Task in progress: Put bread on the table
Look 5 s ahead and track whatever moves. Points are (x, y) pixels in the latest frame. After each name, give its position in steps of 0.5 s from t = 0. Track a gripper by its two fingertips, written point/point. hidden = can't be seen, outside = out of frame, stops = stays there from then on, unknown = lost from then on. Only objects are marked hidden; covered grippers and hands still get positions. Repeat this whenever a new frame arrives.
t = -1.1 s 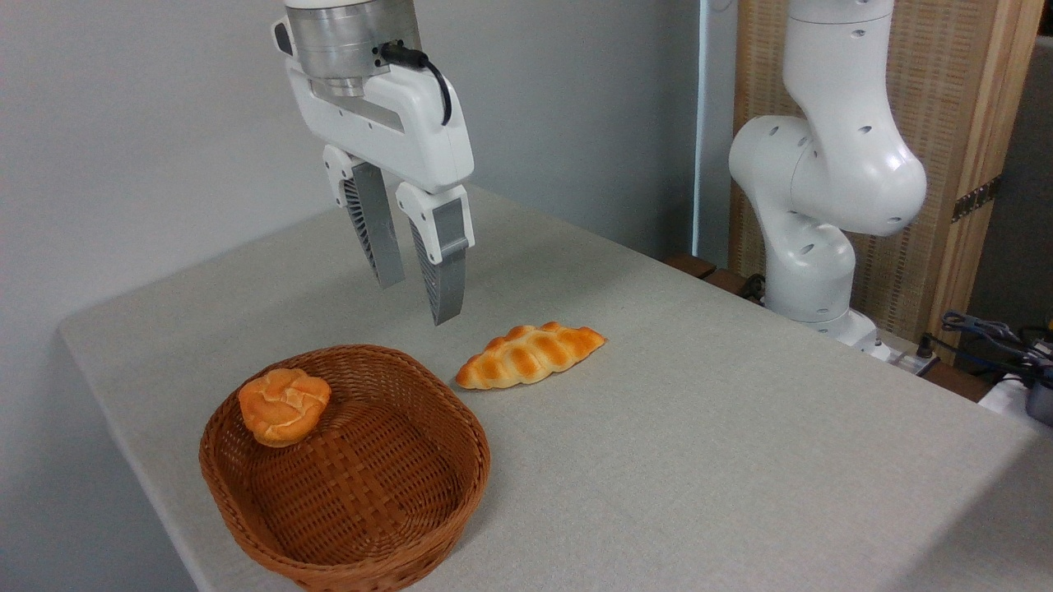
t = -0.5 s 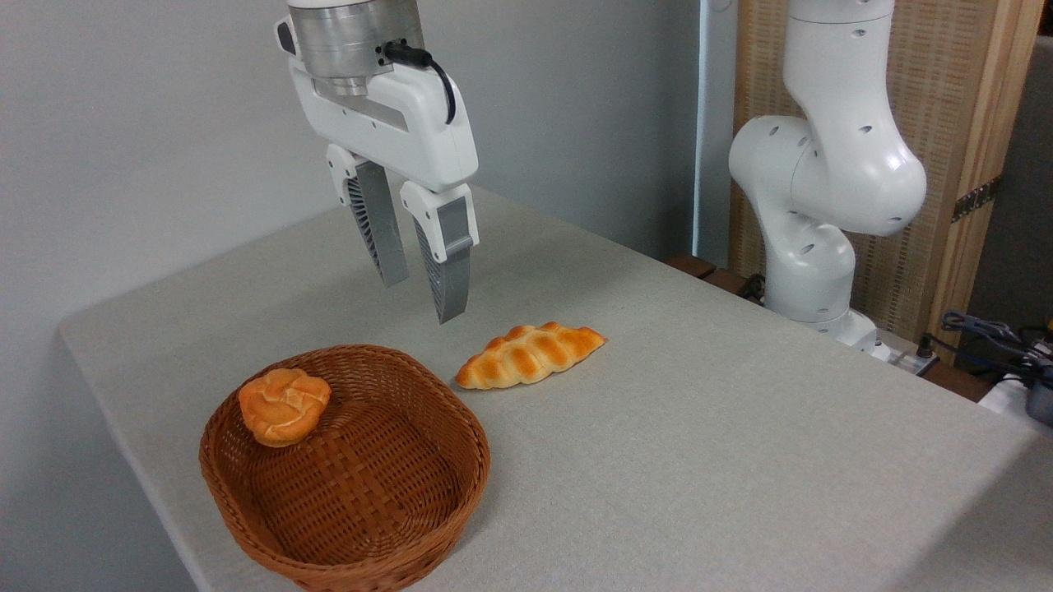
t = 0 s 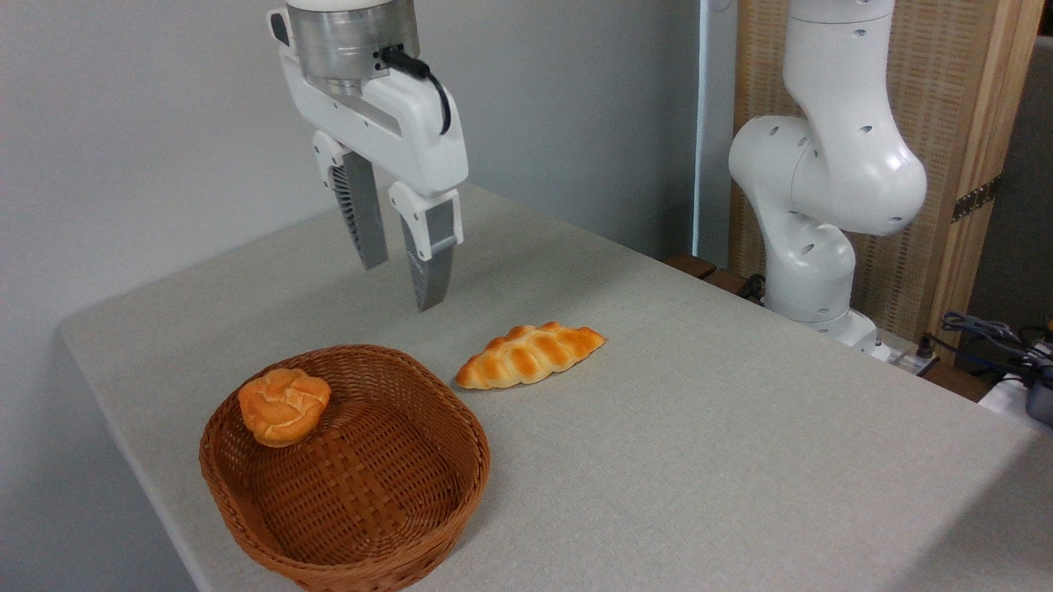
round knotted bread roll: (285, 406) (285, 406) (285, 408) (284, 417) (283, 420) (280, 421) (270, 407) (294, 370) (391, 348) (505, 352) (552, 370)
robot gripper: (372, 270)/(424, 311) (302, 289)/(352, 341) (267, 347)/(316, 399) (261, 392)/(309, 438) (259, 397)/(307, 443) (262, 400)/(303, 441) (264, 385)/(291, 417) (288, 347)/(313, 380) (390, 328)/(411, 356) (509, 337)/(524, 358) (553, 357)/(568, 377)

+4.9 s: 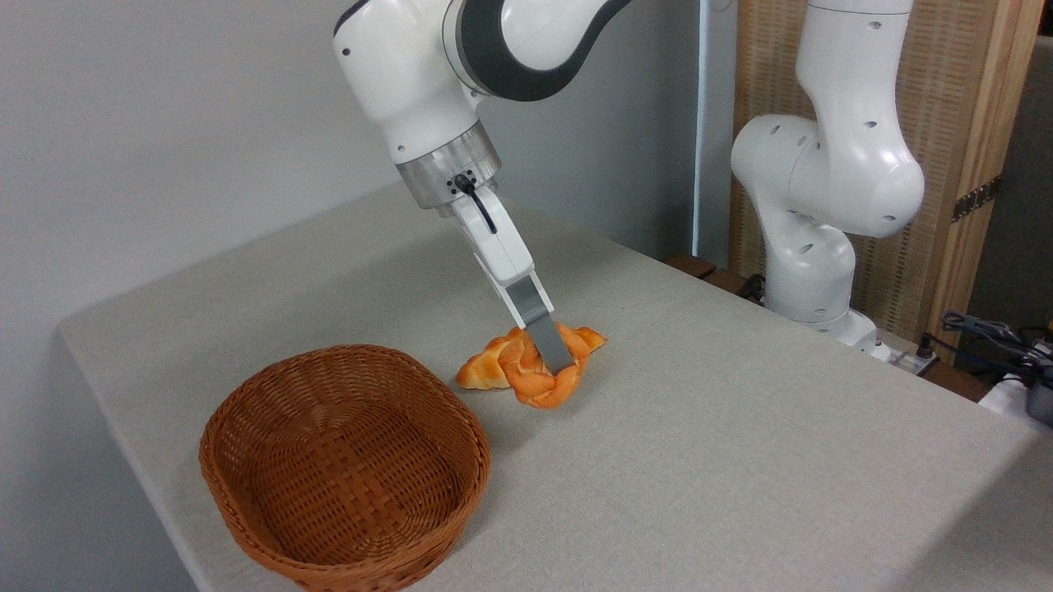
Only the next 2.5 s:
round knotted bread roll: (545, 365) (581, 391) (601, 409) (623, 413) (632, 411) (632, 411)
robot gripper: (546, 352)/(561, 372) (581, 377)/(597, 398) (581, 371)/(603, 403) (548, 361)/(581, 397) (476, 334)/(522, 369) (391, 296)/(452, 331)

